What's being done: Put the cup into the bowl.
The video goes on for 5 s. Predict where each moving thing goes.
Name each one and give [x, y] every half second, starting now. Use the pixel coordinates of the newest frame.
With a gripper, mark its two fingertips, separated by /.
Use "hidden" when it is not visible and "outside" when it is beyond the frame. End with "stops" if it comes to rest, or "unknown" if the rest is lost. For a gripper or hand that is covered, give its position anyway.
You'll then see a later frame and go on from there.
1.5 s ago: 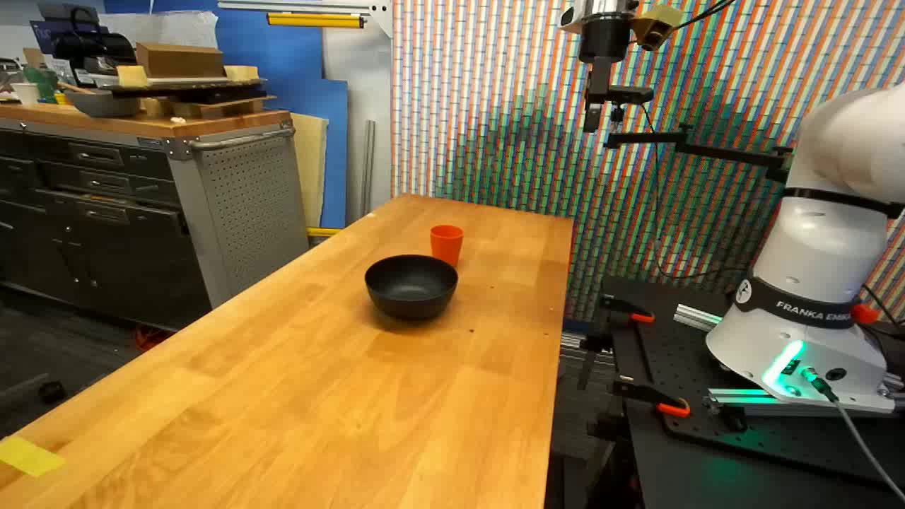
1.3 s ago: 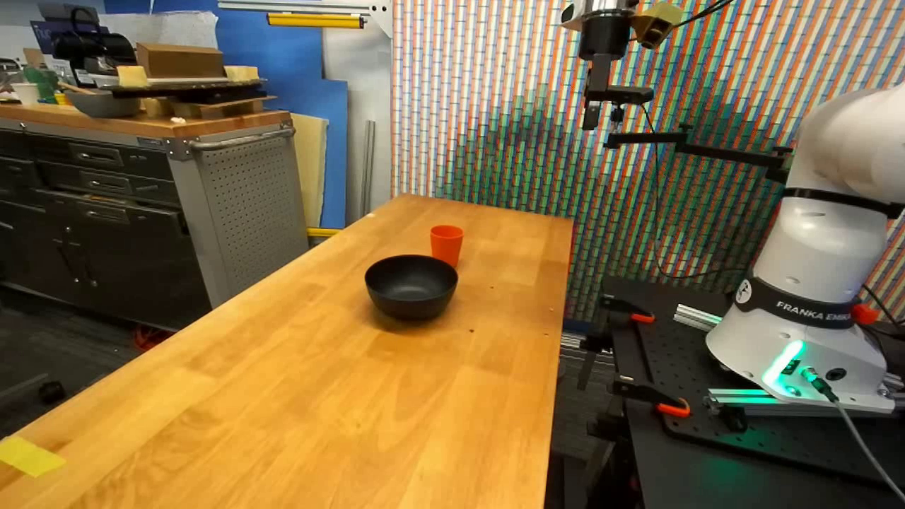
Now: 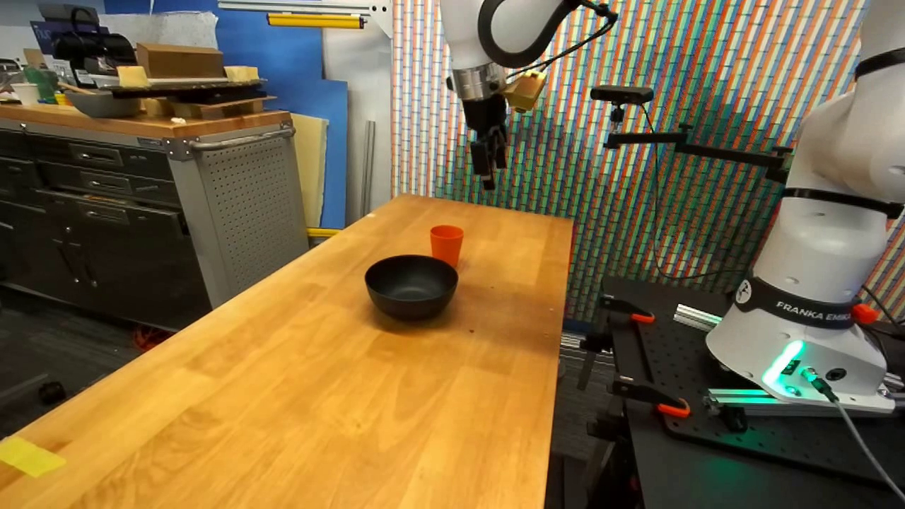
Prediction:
orange plastic cup: [445, 247] [445, 247] [445, 247] [447, 248] [452, 249] [453, 231] [451, 216] [444, 238] [431, 264] [422, 274] [420, 279]
gripper: [500, 167]/[490, 188] [471, 188]/[458, 205] [472, 210]/[459, 223] [467, 228]/[458, 239] [464, 239]/[462, 242] [463, 228]/[462, 229] [459, 199]/[458, 200] [450, 227]/[450, 229] [434, 250]/[434, 251] [422, 257]/[422, 259] [430, 234]/[429, 248]

